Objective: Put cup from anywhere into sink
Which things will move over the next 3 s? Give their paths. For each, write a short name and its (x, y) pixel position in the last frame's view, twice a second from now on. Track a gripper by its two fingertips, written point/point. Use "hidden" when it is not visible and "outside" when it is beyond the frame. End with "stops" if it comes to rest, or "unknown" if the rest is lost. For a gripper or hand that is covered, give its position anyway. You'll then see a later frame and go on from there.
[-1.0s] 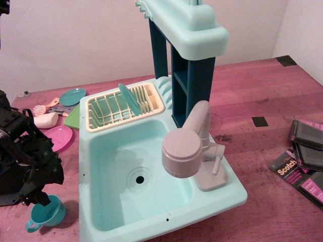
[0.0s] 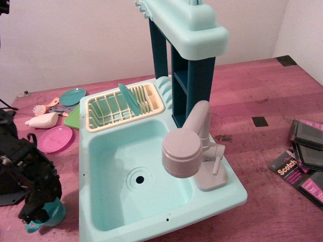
teal plastic cup: (47, 213) (44, 214) (40, 216) (31, 180) (79, 165) (99, 175) (114, 185)
black robot gripper: (27, 222)/(46, 220) (25, 220)/(37, 218) (24, 218)/(29, 217) (14, 179)/(18, 177) (64, 164)/(68, 162) (87, 175)/(92, 173) (107, 185)/(112, 182)

